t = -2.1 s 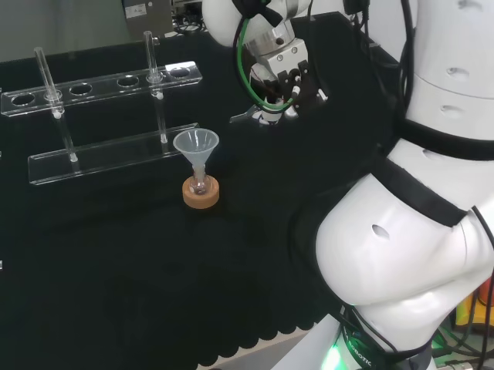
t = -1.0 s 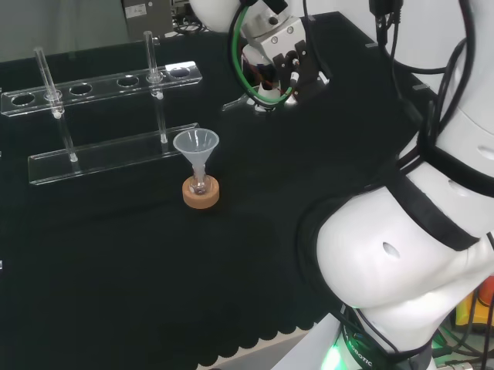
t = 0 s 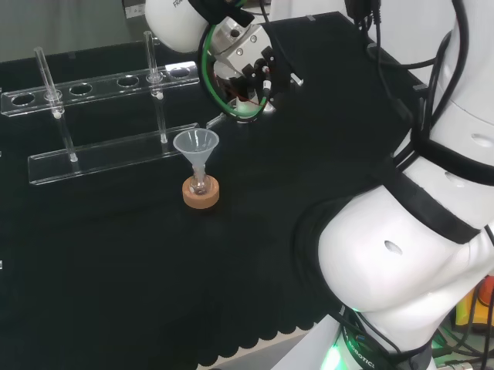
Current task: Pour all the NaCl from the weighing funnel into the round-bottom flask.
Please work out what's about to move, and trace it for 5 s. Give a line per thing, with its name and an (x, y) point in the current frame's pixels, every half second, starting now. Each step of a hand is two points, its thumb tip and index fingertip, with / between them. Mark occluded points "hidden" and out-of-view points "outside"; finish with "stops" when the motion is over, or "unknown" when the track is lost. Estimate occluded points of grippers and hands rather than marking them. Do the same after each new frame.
clear glass weighing funnel: (232, 108) (221, 100) (210, 92) (216, 97) (224, 105) (226, 107) (226, 109) (226, 110) hidden hidden hidden
robot hand: (242, 115)/(232, 99) (231, 107)/(221, 91) (221, 99)/(210, 83) (227, 104)/(216, 88) (234, 111)/(224, 95) (237, 112)/(226, 97) (236, 115)/(225, 99) (234, 118)/(224, 102) (232, 121)/(221, 105) (230, 124)/(219, 108) (228, 126)/(217, 111)

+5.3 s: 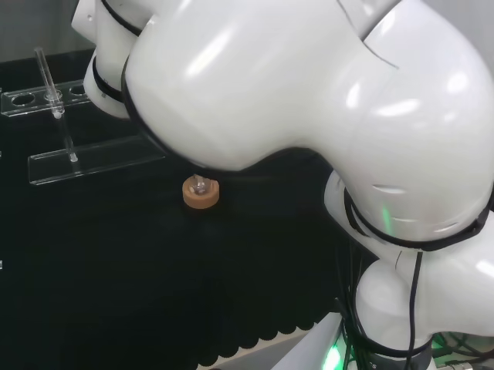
robot hand: (227, 128)/(216, 113) (226, 130)/(215, 114) (225, 132)/(214, 117) (224, 134)/(213, 118) (222, 135)/(211, 120) (220, 137)/(209, 121) (219, 139)/(208, 124) (217, 141)/(206, 126) (216, 143)/(205, 128) (216, 140)/(205, 125) (217, 134)/(206, 118)

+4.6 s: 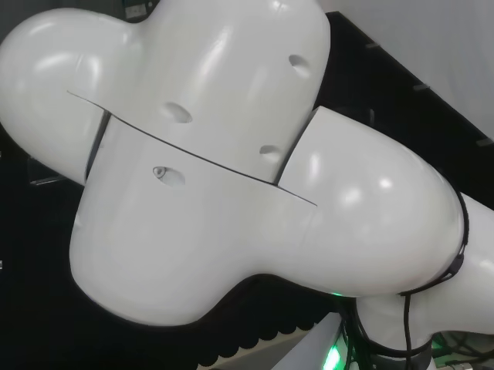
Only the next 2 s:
robot hand: (216, 140)/(205, 124) (217, 132)/(206, 117) (217, 125)/(206, 109) (218, 117)/(207, 102) (220, 102)/(210, 86)

